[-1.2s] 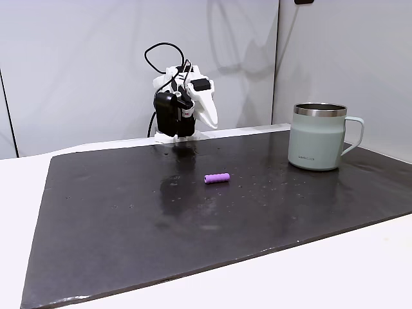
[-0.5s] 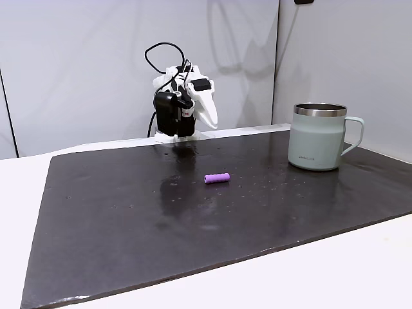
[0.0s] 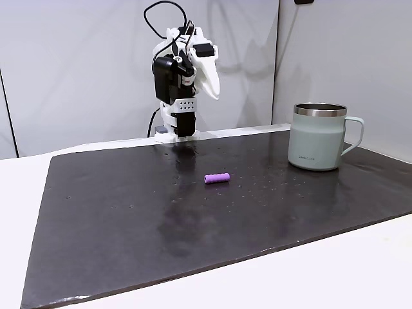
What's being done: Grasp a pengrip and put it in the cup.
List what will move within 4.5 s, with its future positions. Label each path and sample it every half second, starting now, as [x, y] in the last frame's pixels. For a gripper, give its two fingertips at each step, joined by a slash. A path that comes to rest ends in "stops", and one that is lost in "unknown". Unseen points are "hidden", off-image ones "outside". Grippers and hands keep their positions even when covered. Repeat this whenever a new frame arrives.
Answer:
purple pen grip: [217, 178] [217, 178] [216, 177] [216, 176] [215, 173] [212, 151] [228, 71] hidden hidden hidden
white robot gripper: [218, 98]/[216, 99] [224, 89]/[220, 94] [222, 119]/[219, 121] [219, 152]/[216, 149] [217, 178]/[214, 172] [215, 154]/[213, 149] [231, 72]/[227, 70] [265, 54]/[253, 58] [302, 58]/[281, 69] [339, 63]/[308, 81]

